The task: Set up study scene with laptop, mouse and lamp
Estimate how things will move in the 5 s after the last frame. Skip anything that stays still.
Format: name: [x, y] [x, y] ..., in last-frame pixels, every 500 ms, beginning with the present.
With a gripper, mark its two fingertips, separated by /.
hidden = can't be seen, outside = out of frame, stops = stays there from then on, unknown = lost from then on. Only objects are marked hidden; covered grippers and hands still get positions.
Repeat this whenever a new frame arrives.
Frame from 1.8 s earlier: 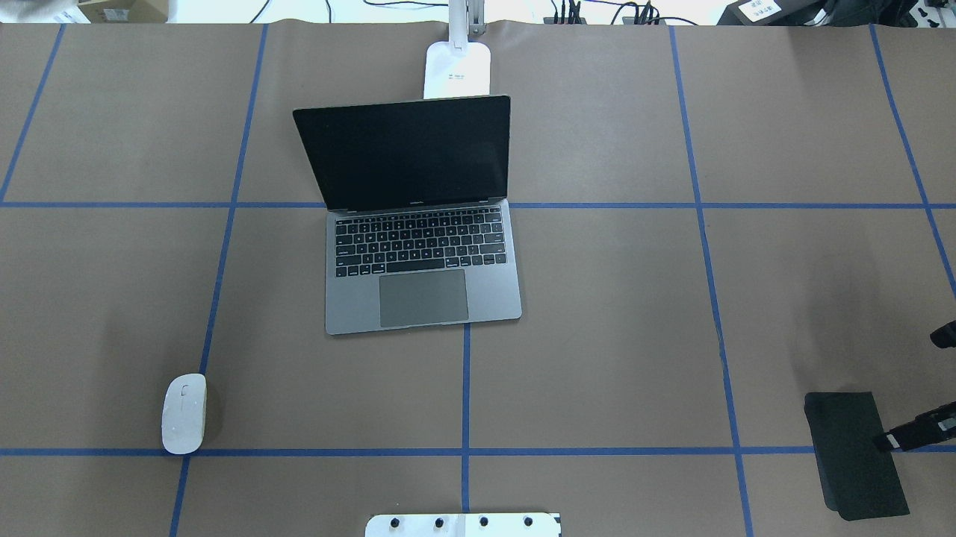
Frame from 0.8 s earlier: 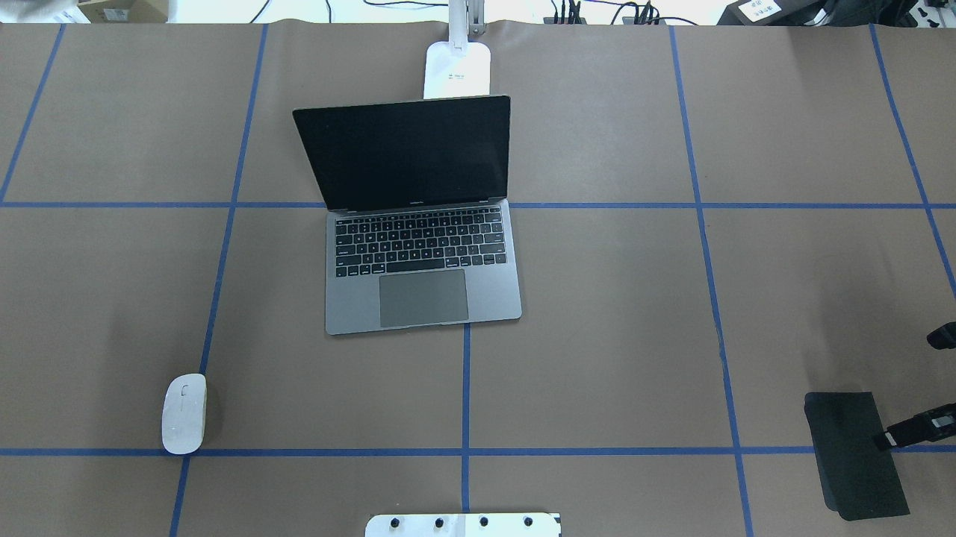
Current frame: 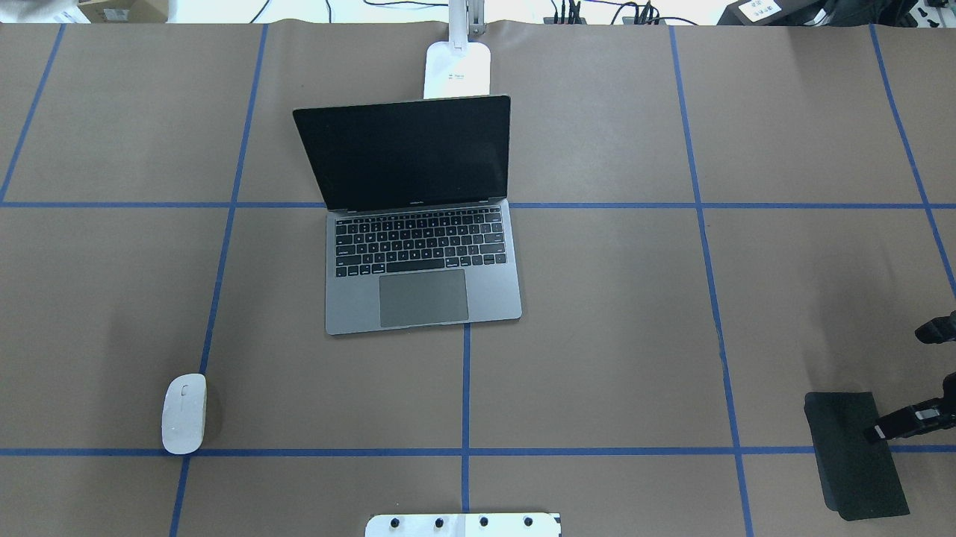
robot's right gripper: [869, 438]/[899, 432] [863, 437]/[892, 431] [862, 436]/[888, 431] [857, 431]/[882, 426] [860, 432]/[875, 429] [860, 433]/[880, 430] [865, 436]/[887, 433] [865, 437]/[887, 435] [866, 436]/[885, 434] [864, 434]/[879, 432] [865, 434]/[876, 432]

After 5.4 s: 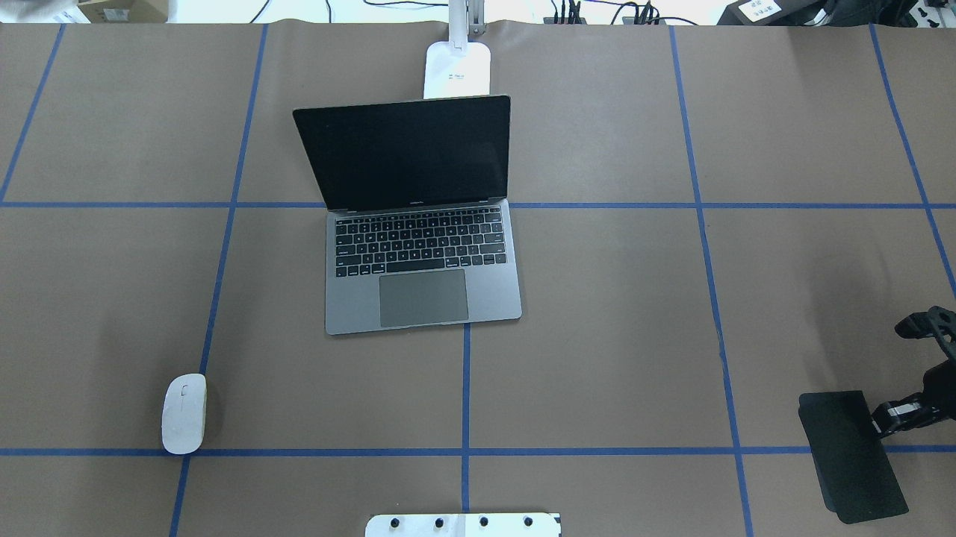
black mouse pad: [851, 456] [847, 450] [840, 438] [816, 399] [792, 334] [763, 270] [731, 221] [701, 199] [687, 221] [673, 244] [661, 251]
robot's right gripper: [867, 434]/[873, 433] [867, 428]/[869, 428] [863, 416]/[864, 416] [838, 377]/[839, 377] [814, 309]/[815, 309] [784, 245]/[785, 245] [753, 188]/[755, 188] [713, 170]/[714, 170] [685, 205]/[687, 205] [674, 223]/[675, 223] [664, 219]/[665, 219]

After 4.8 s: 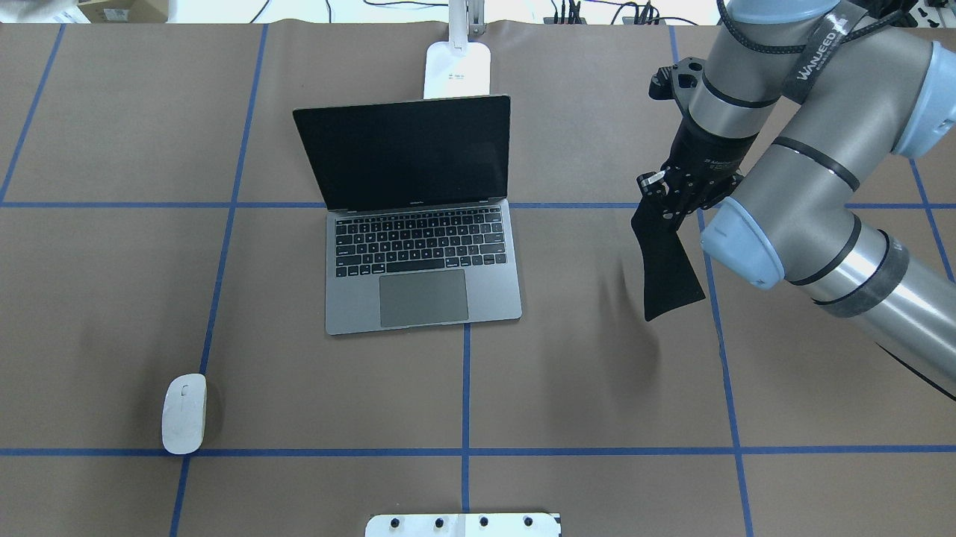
black mouse pad: [665, 258] [645, 258] [623, 274] stops
robot's left gripper: outside outside outside outside outside outside/[27, 236] [23, 290]/[82, 284] [82, 324]/[140, 319] [123, 357]/[183, 353] [142, 378]/[202, 377] [159, 390]/[217, 392]
robot's right gripper: [668, 225]/[669, 225] [663, 209]/[666, 209] [651, 210]/[679, 207] [641, 201]/[705, 195] [685, 189]/[747, 181] [709, 184]/[771, 174] [712, 188]/[773, 176] [714, 190]/[774, 177] [717, 192]/[774, 179] stops

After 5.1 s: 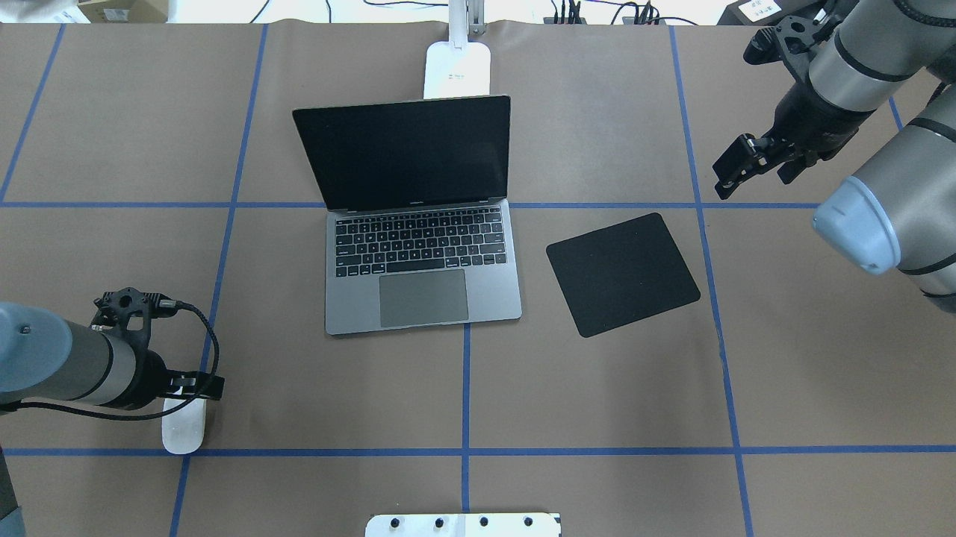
white computer mouse: [184, 413] [184, 413] [187, 414] [190, 414] [193, 415] [197, 415] [200, 416] [203, 417] [220, 413] [283, 391] [350, 362]
robot's left gripper: [159, 391]/[217, 393] [156, 396]/[214, 397] [160, 407]/[215, 409] [164, 413]/[218, 414] [172, 414]/[219, 415] [178, 413]/[221, 414] [183, 414]/[224, 415] [188, 417]/[228, 418] [202, 413]/[242, 415] [271, 389]/[313, 390] [329, 362]/[370, 365]

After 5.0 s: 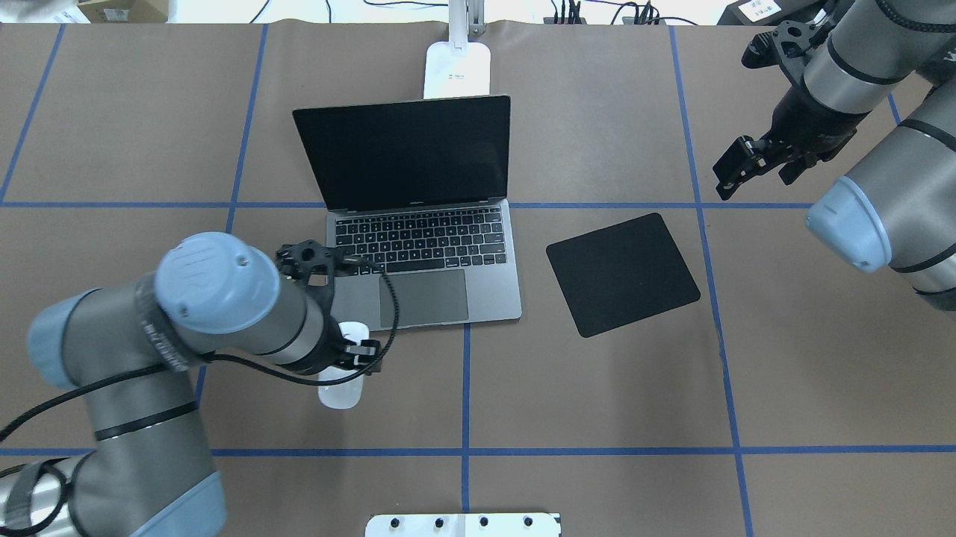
white computer mouse: [344, 364] [408, 344] [450, 321] [488, 297] [516, 284] [538, 279] [560, 273] [564, 270] [556, 270] stops
robot's left gripper: [322, 364]/[364, 368] [390, 341]/[432, 345] [437, 318]/[479, 322] [475, 292]/[518, 294] [512, 268]/[555, 271] [543, 257]/[586, 259] [558, 252]/[601, 253] [561, 248]/[607, 250] [563, 246]/[616, 248] [550, 241]/[614, 245] [404, 231]/[472, 245]
robot's right gripper: [723, 195]/[780, 180] [723, 194]/[781, 180] [723, 194]/[781, 180] [723, 194]/[781, 180] [725, 192]/[782, 178] [727, 189]/[784, 176] [727, 189]/[785, 176] [730, 185]/[788, 173] [734, 180]/[792, 168] [763, 151]/[824, 141] [847, 94]/[912, 89]

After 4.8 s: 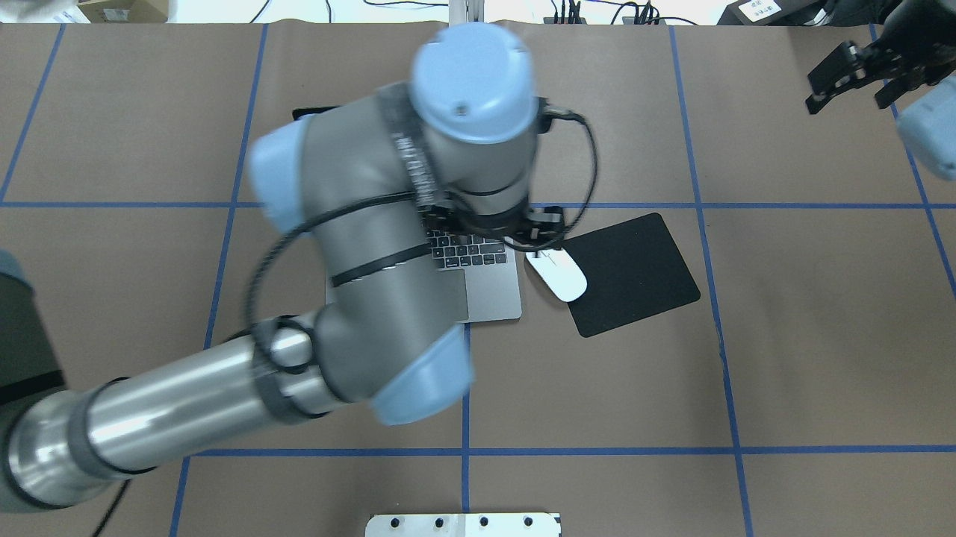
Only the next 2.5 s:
robot's left gripper: [469, 237]/[537, 248] [306, 207]/[373, 225] [144, 156]/[208, 179] outside/[0, 123] outside outside
robot's right gripper: [813, 110]/[877, 104] [897, 89]/outside [934, 97]/outside [941, 114]/outside outside outside

